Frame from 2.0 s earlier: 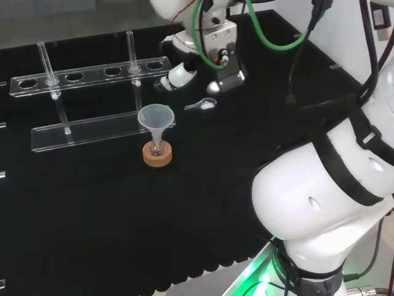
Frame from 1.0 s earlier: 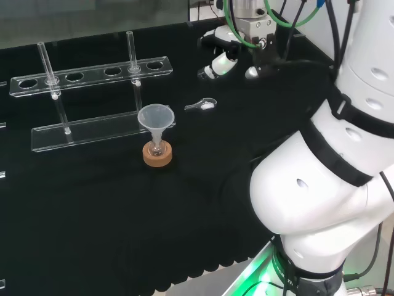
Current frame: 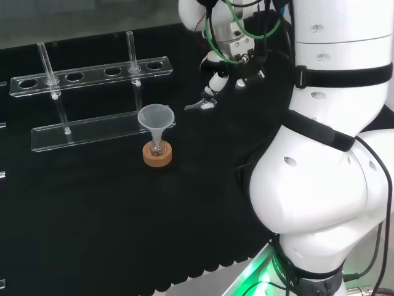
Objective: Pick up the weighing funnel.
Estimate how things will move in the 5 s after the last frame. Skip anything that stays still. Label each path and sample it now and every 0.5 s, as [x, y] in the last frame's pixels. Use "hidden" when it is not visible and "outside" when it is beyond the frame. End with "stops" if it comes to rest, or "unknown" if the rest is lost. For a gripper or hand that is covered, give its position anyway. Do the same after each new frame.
robot's hand: [209, 83] [207, 95] [205, 97] [205, 98] [206, 101] [207, 102] [204, 102] [202, 103] stops

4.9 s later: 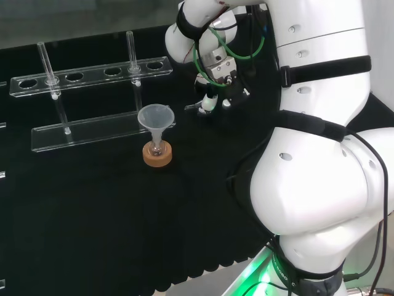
clear glass weighing funnel: [202, 104] [202, 104] [202, 104] [202, 104] [203, 105] [202, 105] [201, 104] [202, 102] [206, 98] [209, 93] [214, 86]
robot's hand: [201, 103] [202, 103] [202, 102] [205, 102] [213, 105] [213, 106] [209, 105] [210, 106] [212, 101] [218, 95] [224, 89]

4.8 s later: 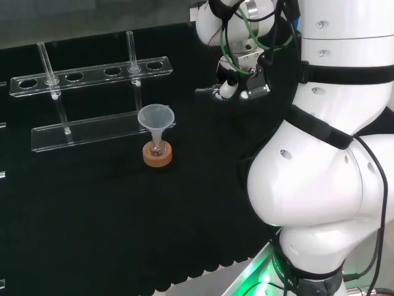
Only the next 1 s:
clear glass weighing funnel: [212, 90] [216, 81] [220, 72]
robot's hand: [222, 92] [227, 83] [232, 75]

